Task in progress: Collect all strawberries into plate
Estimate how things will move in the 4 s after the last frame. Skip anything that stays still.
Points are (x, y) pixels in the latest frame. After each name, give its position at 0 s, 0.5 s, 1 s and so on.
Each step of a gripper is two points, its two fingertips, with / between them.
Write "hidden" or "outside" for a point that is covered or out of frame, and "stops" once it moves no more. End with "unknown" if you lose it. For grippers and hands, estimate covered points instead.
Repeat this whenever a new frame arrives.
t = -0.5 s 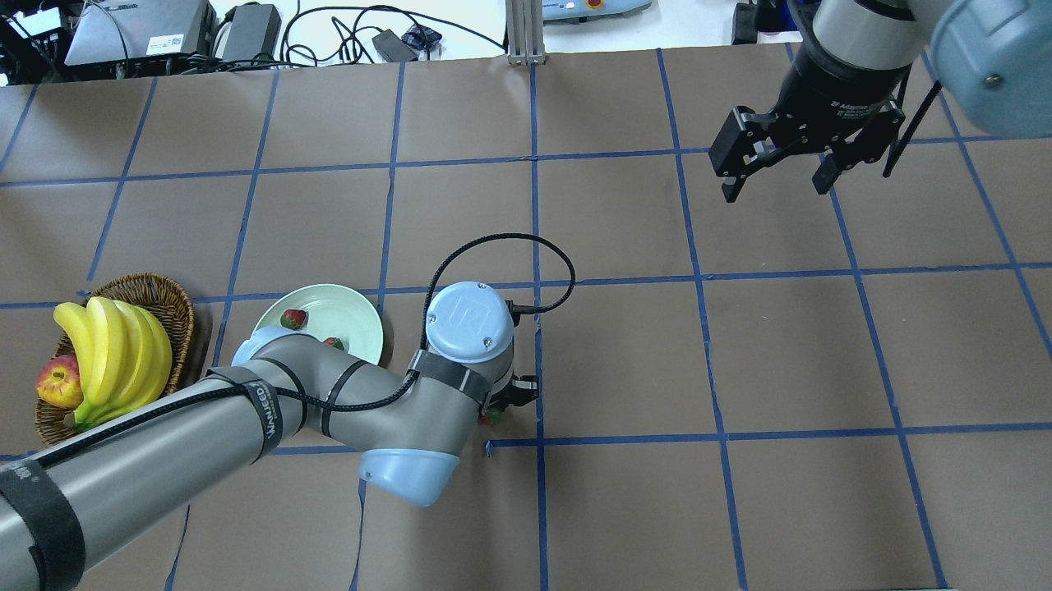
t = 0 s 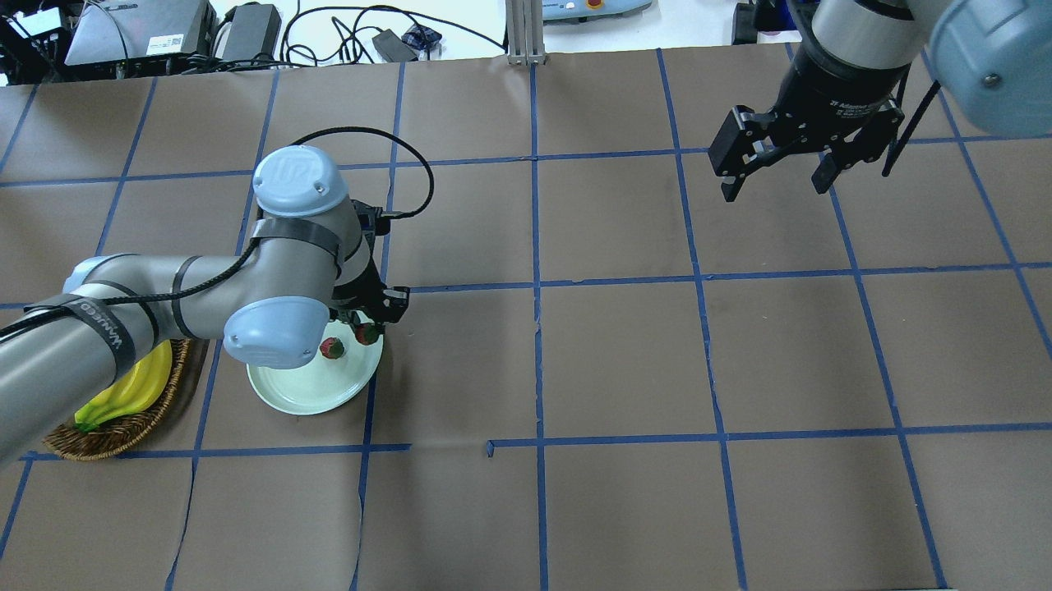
red strawberry: (367, 332) (359, 324) (352, 317) (321, 312) stops
robot's left gripper: (365, 329)/(387, 329) (322, 328)/(343, 328) (293, 280)/(352, 281) (249, 209)/(323, 212) (254, 184)/(335, 187) (298, 182)/(377, 178) (283, 178)/(364, 181) stops
robot's right gripper: (729, 195)/(812, 188) (727, 196)/(811, 189) (727, 196)/(810, 189) (727, 195)/(811, 188) (731, 191)/(815, 183) (760, 164)/(848, 150) (753, 137)/(842, 125) (751, 143)/(840, 132) (751, 155)/(840, 143)

